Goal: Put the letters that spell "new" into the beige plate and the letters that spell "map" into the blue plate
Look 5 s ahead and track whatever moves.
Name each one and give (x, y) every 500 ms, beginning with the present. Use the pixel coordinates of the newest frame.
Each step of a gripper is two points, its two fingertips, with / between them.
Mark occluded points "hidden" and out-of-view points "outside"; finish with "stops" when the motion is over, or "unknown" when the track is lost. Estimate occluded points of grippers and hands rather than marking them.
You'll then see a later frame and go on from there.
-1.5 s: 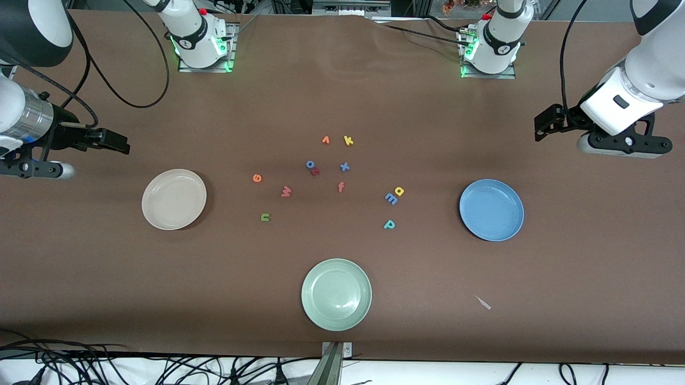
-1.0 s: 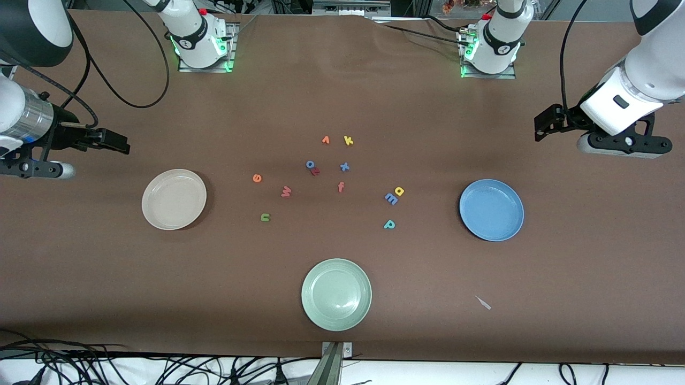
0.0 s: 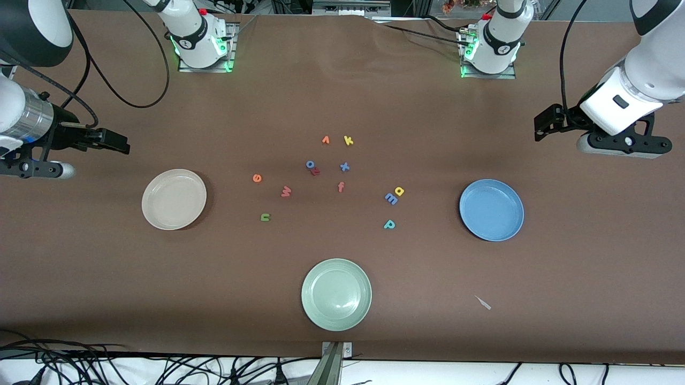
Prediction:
robot's left gripper: (537, 137)/(579, 141) (537, 137)/(579, 141) (537, 137)/(579, 141) (537, 137)/(579, 141) (537, 137)/(579, 141) (537, 137)/(579, 141) (537, 137)/(579, 140) (537, 137)/(579, 140) (537, 136)/(579, 140) (534, 136)/(576, 140) (487, 134)/(526, 143)
robot's right gripper: (89, 148)/(127, 150) (107, 154)/(145, 155) (173, 176)/(208, 177) (210, 199)/(241, 200) (234, 216)/(263, 219) (249, 217)/(276, 221) (251, 216)/(277, 220) (255, 217)/(276, 220) (262, 219)/(270, 220) (249, 218)/(257, 219) (198, 209)/(207, 209)

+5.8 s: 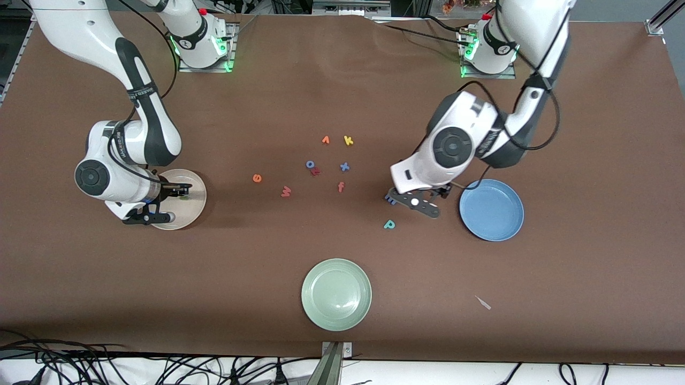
orange letter e: (257, 178) (257, 178) (257, 178) hidden (257, 178) (257, 178) (258, 179) (259, 180) hidden (187, 198) (187, 198)
blue letter m: (391, 198) hidden hidden hidden hidden hidden hidden hidden (470, 206) hidden hidden
robot's left gripper: (402, 178)/(431, 191) (379, 186)/(403, 203) (381, 192)/(403, 210) (382, 191)/(402, 209) (385, 196)/(396, 205) (390, 203)/(399, 211) (441, 208)/(450, 217) (481, 200)/(490, 209) (475, 198)/(490, 212) (467, 195)/(496, 209) (413, 185)/(442, 179)
robot's right gripper: (174, 194)/(186, 193) (181, 188)/(209, 189) (214, 178)/(241, 182) (237, 173)/(263, 178) (247, 171)/(271, 177) (249, 173)/(271, 179) (256, 176)/(267, 179) (257, 178)/(265, 180) (213, 187)/(222, 188) (177, 192)/(188, 192) (185, 196)/(213, 198)

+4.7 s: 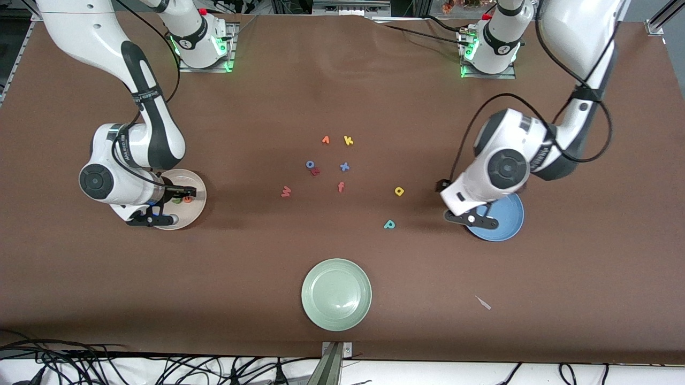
red letter w: (286, 191) (286, 191) (286, 191) hidden hidden hidden hidden hidden (184, 212) hidden hidden
yellow letter a: (399, 191) hidden hidden hidden hidden hidden hidden hidden hidden (498, 199) (498, 199)
robot's left gripper: (444, 191)/(475, 197) (402, 189)/(428, 178) (385, 190)/(404, 176) (390, 196)/(407, 183) (393, 197)/(405, 187) (397, 197)/(403, 192) (436, 193)/(443, 189) (489, 198)/(497, 196) (487, 201)/(503, 199) (442, 195)/(471, 198) (405, 198)/(434, 208)
robot's right gripper: (174, 194)/(193, 194) (206, 192)/(234, 197) (252, 192)/(277, 201) (272, 191)/(296, 201) (281, 190)/(298, 197) (286, 192)/(293, 195) (233, 195)/(241, 196) (190, 200)/(199, 201) (175, 202)/(196, 204) (191, 193)/(221, 197) (191, 187)/(222, 191)

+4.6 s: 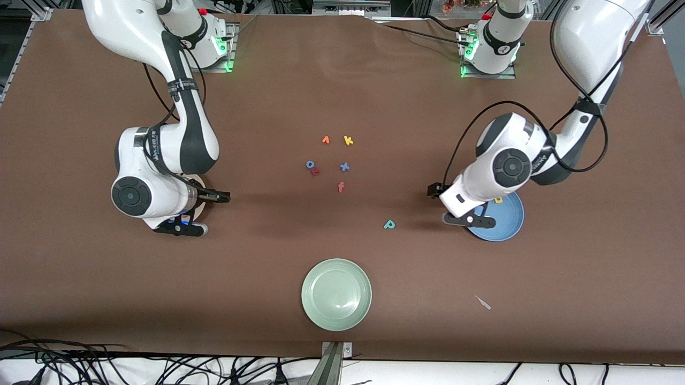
teal letter p: (390, 225) (390, 225) hidden hidden hidden hidden hidden hidden hidden hidden (495, 215)
robot's left gripper: (434, 195)/(464, 199) (400, 202)/(428, 212) (384, 214)/(410, 228) (379, 216)/(404, 229) (385, 223)/(398, 230) (397, 232)/(404, 236) (455, 229)/(463, 234) (485, 210)/(492, 215) (486, 209)/(502, 221) (486, 195)/(515, 214) (516, 164)/(553, 182)
robot's right gripper: (193, 192)/(223, 195) (188, 186)/(220, 190) (145, 174)/(180, 175) (93, 145)/(132, 145) (90, 127)/(131, 127) (91, 129)/(132, 129) (90, 129)/(130, 129) (81, 130)/(121, 132) (79, 136)/(120, 137) stops

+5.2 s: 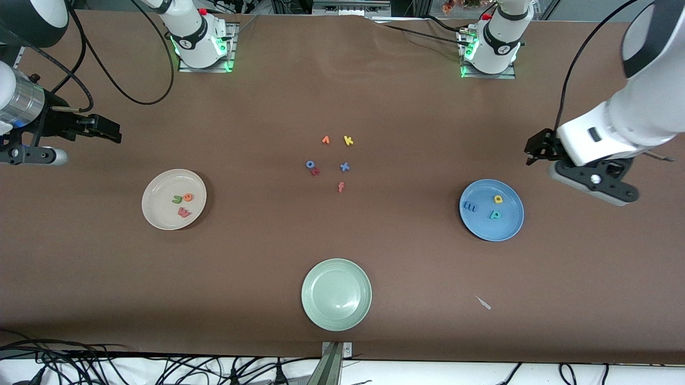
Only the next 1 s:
robot's left gripper: (529, 161)/(571, 179) (565, 160)/(607, 168) (555, 140)/(597, 145)

